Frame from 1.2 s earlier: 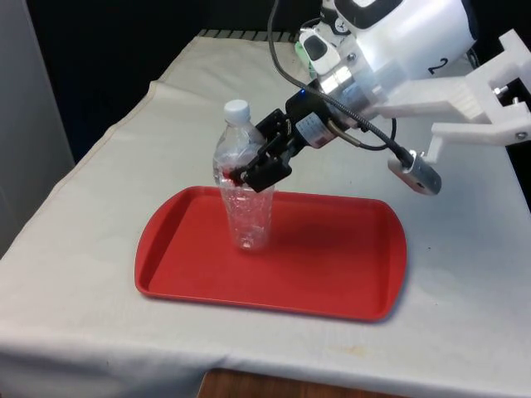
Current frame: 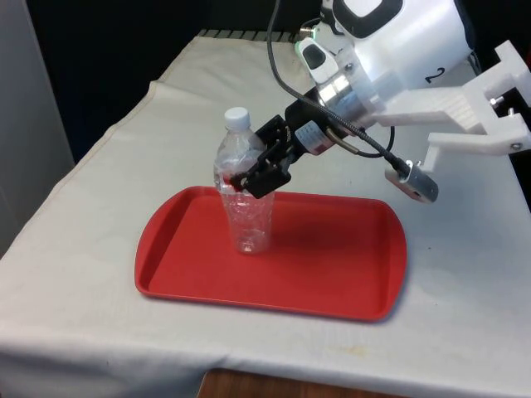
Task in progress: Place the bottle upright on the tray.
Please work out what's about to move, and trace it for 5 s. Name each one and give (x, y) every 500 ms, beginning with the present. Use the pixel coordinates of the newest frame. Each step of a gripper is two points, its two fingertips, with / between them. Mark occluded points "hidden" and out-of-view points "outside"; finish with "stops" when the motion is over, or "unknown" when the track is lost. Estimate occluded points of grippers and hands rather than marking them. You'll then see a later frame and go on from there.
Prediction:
black robot gripper: (234, 182)/(242, 163) (234, 182)/(242, 163) (235, 188)/(244, 158) (239, 196)/(248, 151) (245, 194)/(253, 150) (251, 191)/(258, 150) (257, 186)/(264, 147) (262, 179)/(270, 143) (268, 173)/(276, 139) (272, 166)/(281, 135) (275, 160)/(285, 131)

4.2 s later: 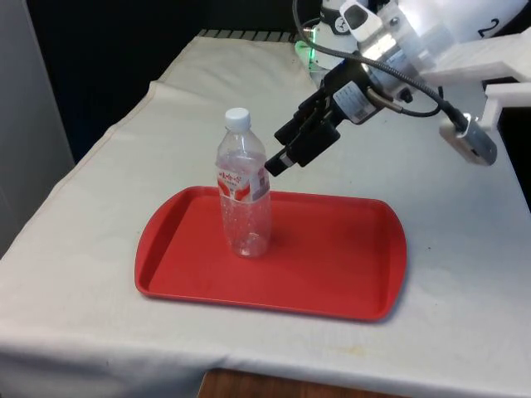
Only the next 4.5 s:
black robot gripper: (270, 170)/(278, 138) (274, 164)/(282, 133) (277, 158)/(287, 129) (280, 152)/(291, 124) (280, 137)/(294, 111) (285, 122)/(298, 99) (285, 107)/(300, 86) (282, 92)/(301, 73) (278, 81)/(297, 64) (275, 72)/(295, 56)

